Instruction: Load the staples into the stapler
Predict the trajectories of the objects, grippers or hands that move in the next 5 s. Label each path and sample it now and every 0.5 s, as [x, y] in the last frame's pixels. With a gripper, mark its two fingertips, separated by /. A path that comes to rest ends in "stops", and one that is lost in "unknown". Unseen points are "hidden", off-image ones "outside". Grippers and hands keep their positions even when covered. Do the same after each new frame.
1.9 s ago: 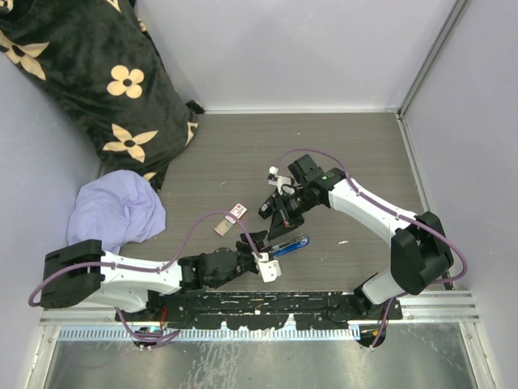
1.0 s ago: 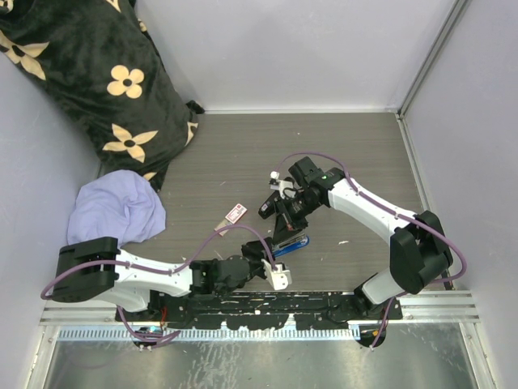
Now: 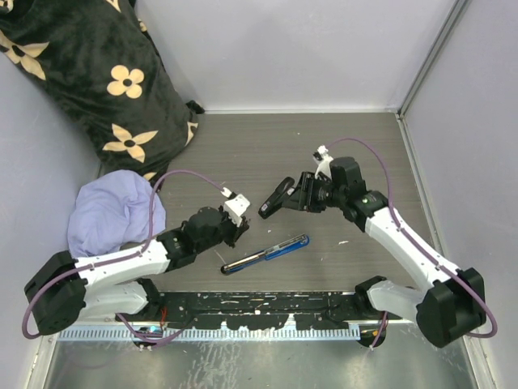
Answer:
silver staple strip: [248, 220] hidden hidden hidden hidden [270, 232] [280, 236] [289, 242] [292, 243] stops
robot's left gripper: [248, 225]/[249, 226] [256, 237]/[257, 237] [258, 240]/[259, 240] [257, 239]/[258, 239] [258, 237]/[259, 238] [247, 229]/[256, 239] [229, 227]/[240, 236] [230, 230]/[240, 238] [232, 237]/[243, 246] stops
robot's right gripper: [283, 204]/[291, 205] [262, 222]/[272, 222] [252, 226]/[262, 226] [254, 229]/[260, 228] [254, 228]/[258, 228] [267, 226]/[272, 226] [286, 229]/[290, 231] [291, 238]/[295, 241] [297, 240]/[300, 243] stops

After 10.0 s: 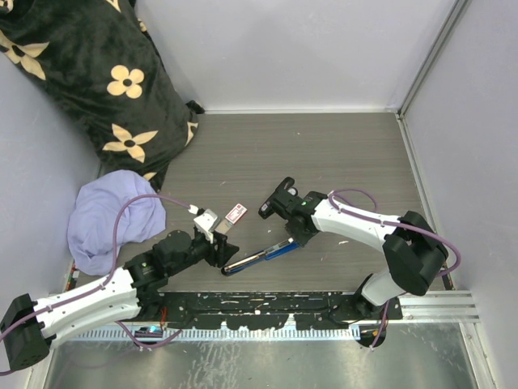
robot's left gripper: [228, 237]/[238, 246] [228, 237]/[238, 247] [228, 237]/[238, 247] [228, 238]/[238, 247] [228, 238]/[238, 247] [228, 238]/[238, 247] [228, 238]/[238, 248] [239, 244]/[250, 256] [244, 255]/[254, 266] [240, 253]/[251, 264] [246, 270]/[253, 278]
robot's right gripper: [295, 236]/[297, 239] [293, 234]/[296, 238] [294, 235]/[296, 238] [294, 235]/[297, 239] [294, 236]/[297, 239] [294, 235]/[298, 241] [292, 231]/[297, 237] [298, 218]/[309, 225] [299, 227]/[309, 230] [291, 230]/[300, 233] [294, 237]/[298, 238]

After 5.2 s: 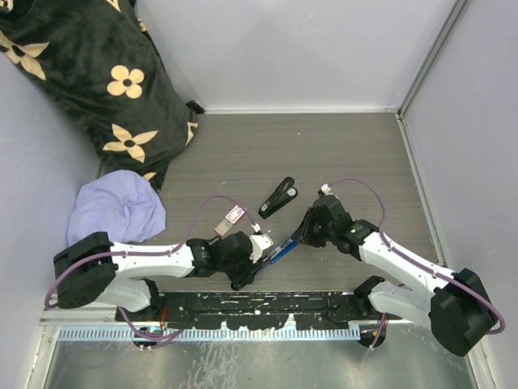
robot's right gripper: [292, 237]/[296, 238] [291, 238]/[294, 239] [290, 237]/[292, 238] [291, 238]/[298, 240] [285, 230]/[296, 228] [286, 236]/[296, 233] [286, 234]/[294, 232] [286, 235]/[294, 232] [285, 235]/[290, 233] [289, 229]/[303, 228] [292, 237]/[305, 236]

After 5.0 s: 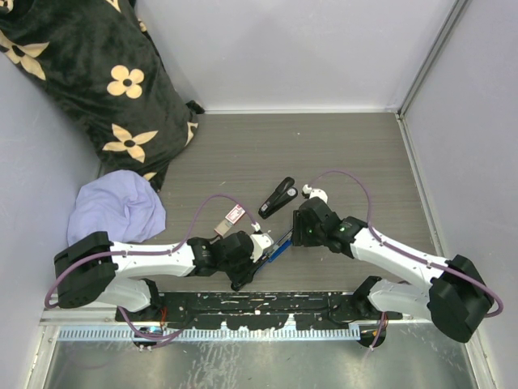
robot's right gripper: [292, 238]/[305, 237] [285, 241]/[297, 236] [290, 241]/[299, 237] [288, 239]/[295, 235] [288, 238]/[292, 235] [279, 231]/[282, 228] [284, 238]/[293, 232] stops

